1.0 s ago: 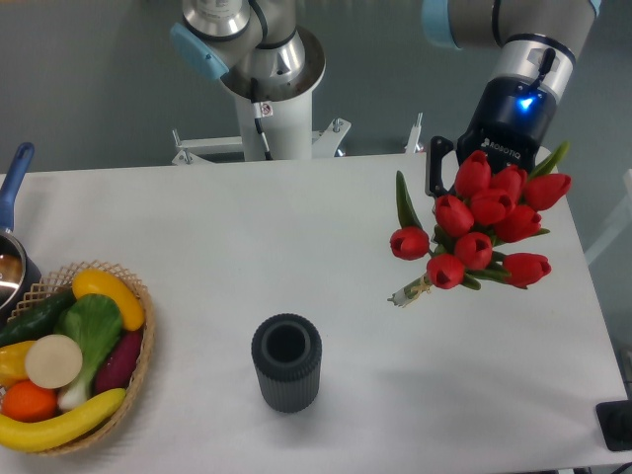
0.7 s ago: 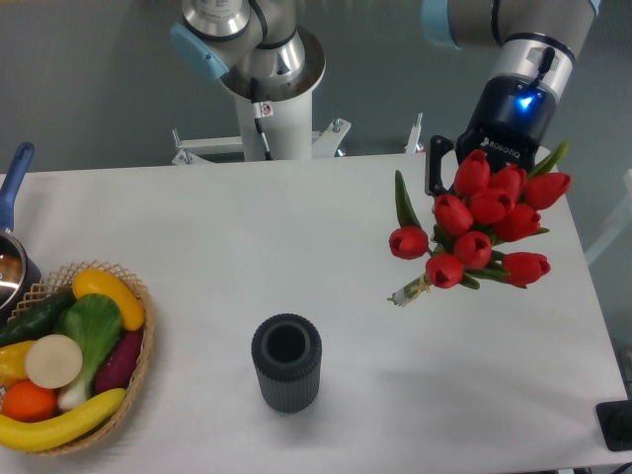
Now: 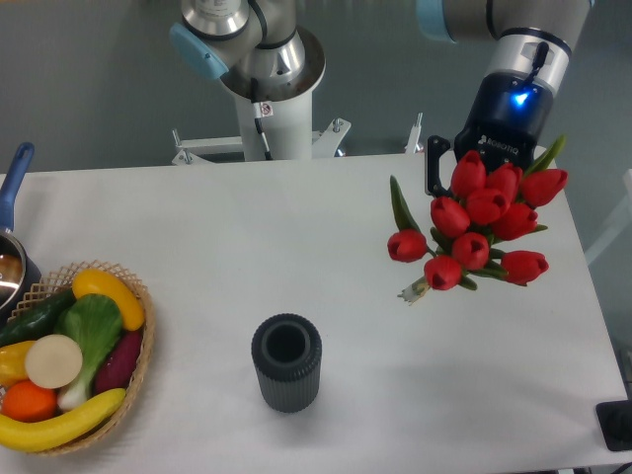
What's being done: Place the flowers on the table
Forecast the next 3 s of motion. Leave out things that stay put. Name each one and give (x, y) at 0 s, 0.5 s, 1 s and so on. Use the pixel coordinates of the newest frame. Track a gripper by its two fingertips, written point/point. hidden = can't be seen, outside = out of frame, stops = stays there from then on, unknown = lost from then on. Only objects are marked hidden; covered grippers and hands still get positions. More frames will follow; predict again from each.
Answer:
red tulip bouquet: (477, 226) (450, 246) (431, 268) (414, 292) (402, 311) (401, 324) (407, 341)
gripper: (473, 254)/(434, 239) (465, 260)/(430, 251) (454, 270)/(428, 263) (447, 275)/(425, 267) (429, 298)/(410, 287) (435, 312)/(396, 290) (440, 295)/(390, 270)

